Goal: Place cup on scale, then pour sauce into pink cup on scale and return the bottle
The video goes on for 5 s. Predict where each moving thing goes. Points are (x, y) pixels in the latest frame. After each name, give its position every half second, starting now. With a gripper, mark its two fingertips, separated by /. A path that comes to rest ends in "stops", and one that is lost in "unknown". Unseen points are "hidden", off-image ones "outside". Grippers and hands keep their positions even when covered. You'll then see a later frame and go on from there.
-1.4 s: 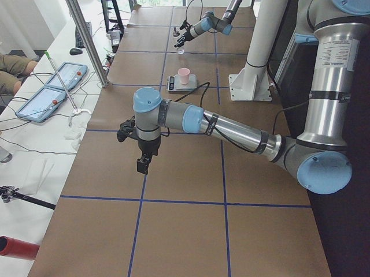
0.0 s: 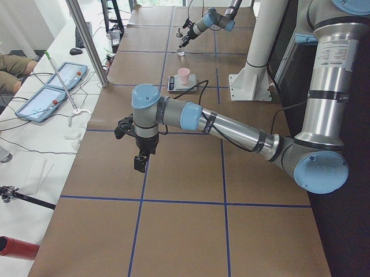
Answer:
robot's left gripper: (143, 171)/(153, 155) (143, 171)/(153, 155) (142, 171)/(153, 155) (143, 171)/(153, 155) (142, 170)/(152, 153) (141, 168)/(151, 152) (141, 167)/(152, 151) (144, 171)/(154, 155) (152, 185)/(161, 167) (164, 204)/(172, 185) (163, 215)/(171, 195)
robot's right gripper: (180, 48)/(183, 41) (188, 48)/(190, 41) (194, 48)/(196, 41) (207, 45)/(209, 37) (208, 34)/(210, 27) (196, 19)/(197, 13) (181, 7)/(181, 1) (176, 4)/outside (177, 7)/(176, 3) (181, 8)/(181, 4) (183, 9)/(183, 5)

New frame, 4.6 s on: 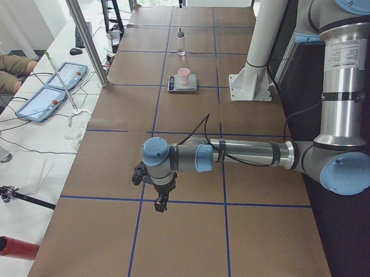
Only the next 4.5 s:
robot's left gripper: (165, 208)/(173, 188) (162, 216)/(170, 195) (161, 215)/(169, 195) (162, 215)/(167, 194) (162, 215)/(166, 193) (162, 215)/(166, 193) (161, 213)/(165, 192) (159, 203)/(163, 182) (158, 199)/(163, 178) (158, 199)/(163, 179)

